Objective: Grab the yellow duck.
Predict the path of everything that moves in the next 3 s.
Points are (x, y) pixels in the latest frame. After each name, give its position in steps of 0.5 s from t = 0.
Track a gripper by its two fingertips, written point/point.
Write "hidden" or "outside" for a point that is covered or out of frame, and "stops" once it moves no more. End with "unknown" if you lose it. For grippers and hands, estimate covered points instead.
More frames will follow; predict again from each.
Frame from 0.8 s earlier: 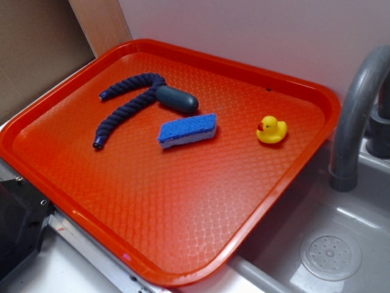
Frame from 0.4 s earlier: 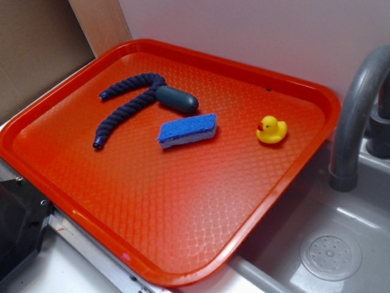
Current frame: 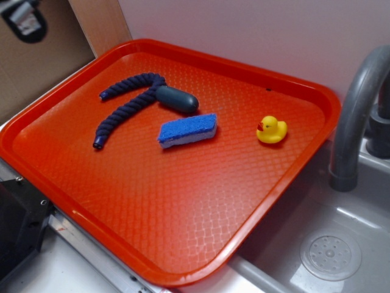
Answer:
yellow rubber duck: (272, 131) (272, 131) (272, 131) (272, 131) (272, 131) (273, 131) (234, 118)
robot's right gripper: (36, 4)/(48, 26) (143, 29)/(148, 62) (225, 65)/(233, 101) (272, 105)/(277, 145) (277, 130)/(281, 169) (280, 138)/(284, 167) (235, 115)/(243, 138)

